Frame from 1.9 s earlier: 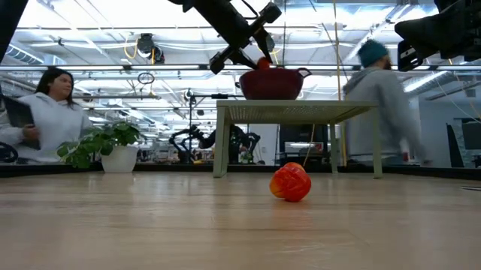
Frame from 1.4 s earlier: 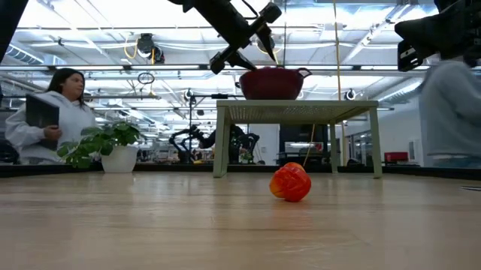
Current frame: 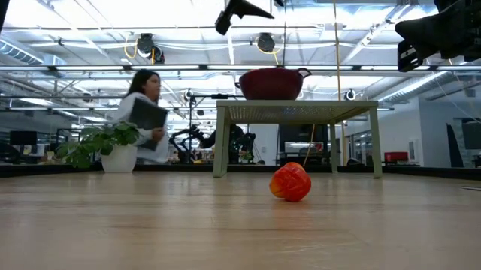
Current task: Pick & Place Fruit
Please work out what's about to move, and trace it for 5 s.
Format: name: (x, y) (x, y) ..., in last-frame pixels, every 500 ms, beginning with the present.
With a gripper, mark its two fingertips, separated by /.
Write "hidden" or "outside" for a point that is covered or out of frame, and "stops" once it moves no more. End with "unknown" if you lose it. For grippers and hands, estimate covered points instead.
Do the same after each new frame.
robot's left gripper: (275, 15)/(282, 3) outside outside outside outside (328, 59)/(328, 58) (308, 112)/(315, 108) (286, 127)/(305, 120) (288, 140)/(310, 134) (285, 162)/(308, 162) (283, 173)/(306, 177)

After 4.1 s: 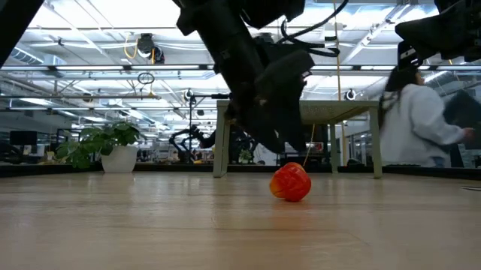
red-orange fruit: (293, 174) (291, 175) (290, 176) (287, 177) (283, 177) (282, 128) (281, 66) (280, 4) (274, 25) (269, 43) (270, 56)
robot's left gripper: (283, 150)/(305, 146) (287, 164)/(309, 165) (284, 174)/(306, 177) (284, 176)/(301, 179) (287, 177)/(296, 178) (287, 164)/(296, 163) (295, 65)/(305, 55) (283, 8)/outside (276, 28)/(284, 19) (272, 44)/(280, 37) (272, 58)/(279, 53)

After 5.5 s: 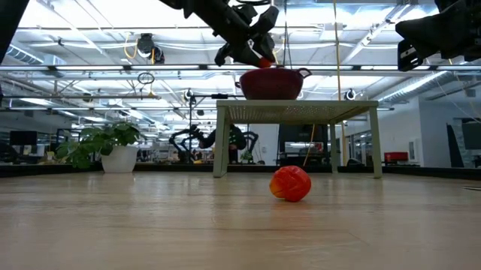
robot's left gripper: (267, 64)/(275, 60) (270, 72)/(278, 67) (272, 72)/(280, 67) (271, 72)/(282, 65) (268, 62)/(283, 51) (270, 21)/(283, 4) outside outside (338, 20)/outside (276, 84)/(328, 36) (260, 141)/(310, 108)

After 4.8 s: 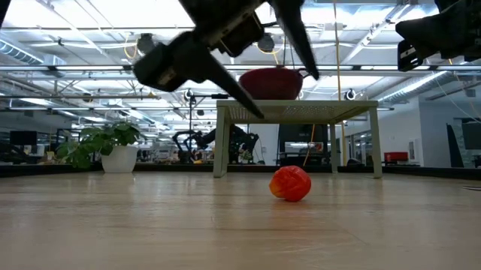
wrinkled red and yellow fruit: (290, 184) (290, 184) (290, 184) (290, 184) (290, 184) (275, 189) (242, 195) (209, 198) (212, 197) (221, 195) (228, 193)
robot's left gripper: (263, 115)/(314, 77) (257, 155)/(307, 126) (259, 166)/(310, 136) (261, 165)/(311, 138) (262, 165)/(312, 136) (271, 199)/(325, 169) (263, 195)/(315, 168) (258, 100)/(318, 54) (151, 119)/(245, 70) (167, 189)/(252, 151) (192, 189)/(269, 153)

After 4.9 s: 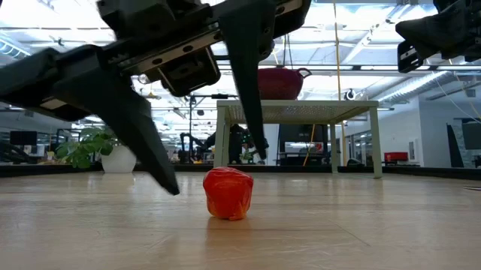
wrinkled red and yellow fruit: (228, 193) (226, 193) (222, 193) (267, 167) (346, 93) (329, 38) (269, 21) (263, 39) (269, 54) (267, 59) (264, 64)
robot's left gripper: (182, 186)/(262, 150) (190, 214)/(269, 181) (195, 213)/(254, 189) (231, 200)/(257, 188) (371, 103)/(385, 86) (331, 19)/(337, 7) (269, 25)/(275, 19) (262, 41)/(268, 36) (274, 60)/(280, 57) (267, 68)/(273, 66) (266, 70)/(271, 68)

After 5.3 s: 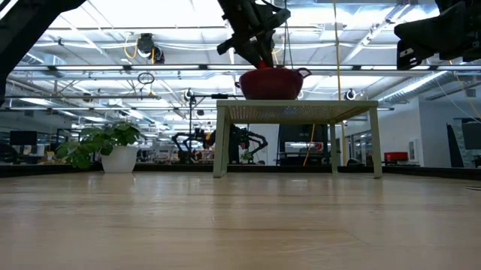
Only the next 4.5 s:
robot's left gripper: (265, 70)/(272, 68) (263, 64)/(277, 58) (269, 30)/(280, 22) (283, 12)/(284, 12) (287, 5)/(288, 5) (292, 28)/(293, 27) (265, 36)/(265, 36) (214, 43)/(214, 42) (172, 46)/(172, 45) (145, 58)/(145, 57)
robot's right gripper: (404, 32)/(404, 32) (404, 32)/(404, 32) (404, 32)/(404, 32) (404, 32)/(404, 32) (404, 32)/(404, 32) (405, 32)/(405, 32) (404, 30)/(404, 30) (388, 33)/(388, 33) (378, 9)/(378, 9) (390, 8)/(390, 8)

